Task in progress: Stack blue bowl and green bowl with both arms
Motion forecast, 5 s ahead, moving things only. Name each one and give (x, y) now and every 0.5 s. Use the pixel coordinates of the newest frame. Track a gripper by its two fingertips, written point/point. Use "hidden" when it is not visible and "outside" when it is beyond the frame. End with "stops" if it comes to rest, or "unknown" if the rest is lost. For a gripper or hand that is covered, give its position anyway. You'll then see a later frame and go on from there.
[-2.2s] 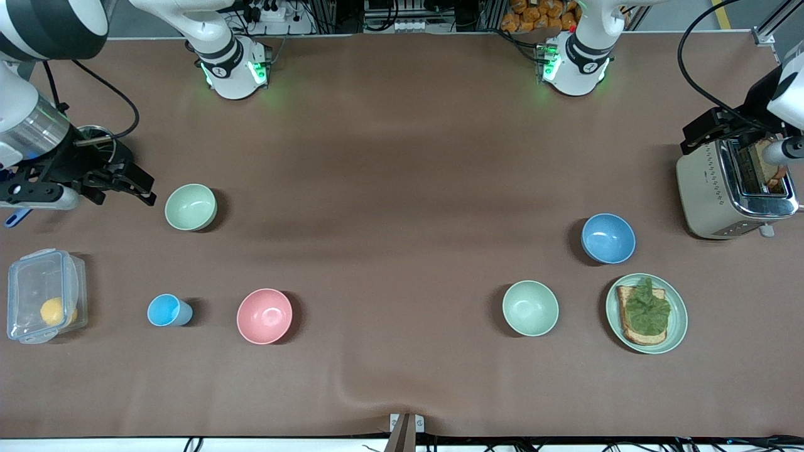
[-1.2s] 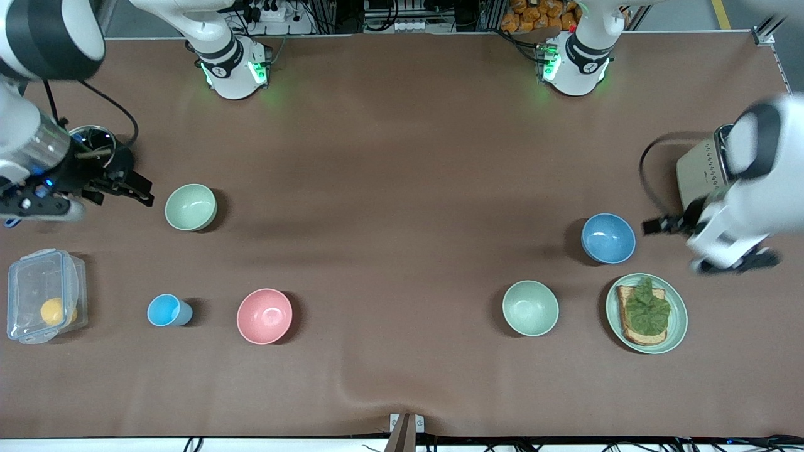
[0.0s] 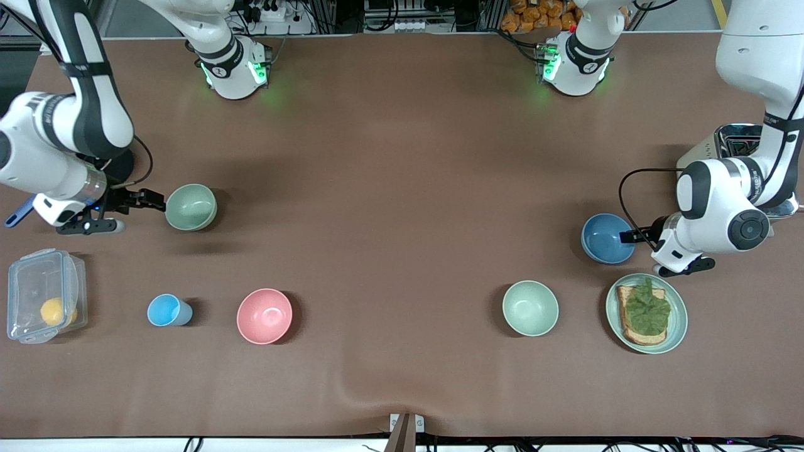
green bowl: (191, 207) (191, 207) (191, 207) (197, 207) (218, 204) (273, 201) (322, 199) (366, 198) (406, 197) stops
blue bowl: (608, 239) (609, 239) (611, 239) (613, 240) (592, 241) (583, 243) (581, 243) (578, 243) (575, 242) (575, 242) (569, 242)
robot's left gripper: (624, 236)/(655, 230) (630, 233)/(636, 232) (633, 236)/(635, 236) (642, 236)/(644, 235) (613, 237)/(615, 237) (606, 239)/(608, 239) (602, 239)/(604, 238) stops
robot's right gripper: (128, 211)/(163, 208) (151, 210)/(177, 209) (166, 211)/(174, 211) (175, 207)/(176, 207) (195, 199)/(196, 199) (249, 188)/(250, 188) (329, 183)/(330, 184) (373, 184)/(374, 185) (394, 182)/(394, 183) (397, 183)/(397, 184) (395, 181)/(401, 188)

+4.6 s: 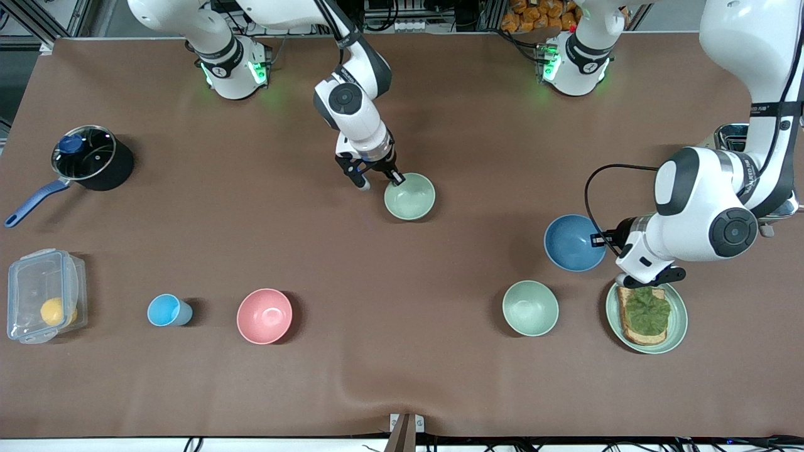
blue bowl: (575, 242) (566, 242) (551, 241) (518, 235) (485, 227) (469, 219) (455, 211) (442, 205) (430, 199) (422, 196) (416, 196)
robot's left gripper: (598, 238)/(600, 238) (595, 238)/(597, 237) (572, 235)/(574, 234) (542, 230)/(543, 229) (504, 217)/(506, 217) (489, 209)/(491, 208) (477, 201)/(479, 200) (466, 194)/(467, 193) (451, 188)/(453, 188) (441, 186)/(443, 185) (435, 185)/(437, 184)
robot's right gripper: (397, 183)/(398, 184) (392, 180)/(402, 191) (382, 174)/(399, 197) (361, 166)/(373, 196) (356, 181)/(360, 213) (371, 188)/(370, 220) (378, 188)/(376, 219) stops

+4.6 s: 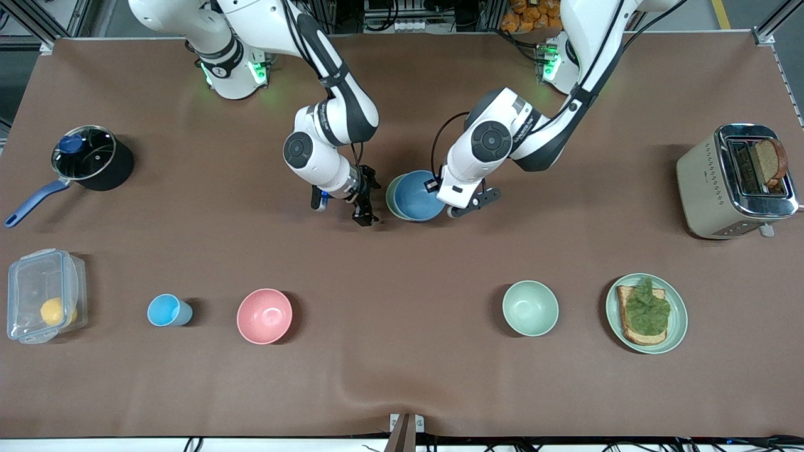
robot's left gripper: (440, 186)/(442, 185) (434, 185)/(435, 184) (428, 185)/(430, 185) (426, 186)/(430, 185) (414, 193)/(439, 183) (448, 201)/(481, 187) (521, 194)/(562, 180) (599, 193)/(642, 177) (650, 175)/(697, 165) (647, 153)/(699, 148) (664, 151)/(715, 148)
robot's right gripper: (379, 189)/(376, 219) (378, 189)/(376, 219) (378, 189)/(376, 219) (376, 188)/(375, 218) (377, 187)/(376, 217) (346, 183)/(350, 213) (273, 177)/(284, 207) (220, 175)/(238, 205) (132, 187)/(158, 214) (97, 197)/(134, 209) (78, 187)/(122, 191)

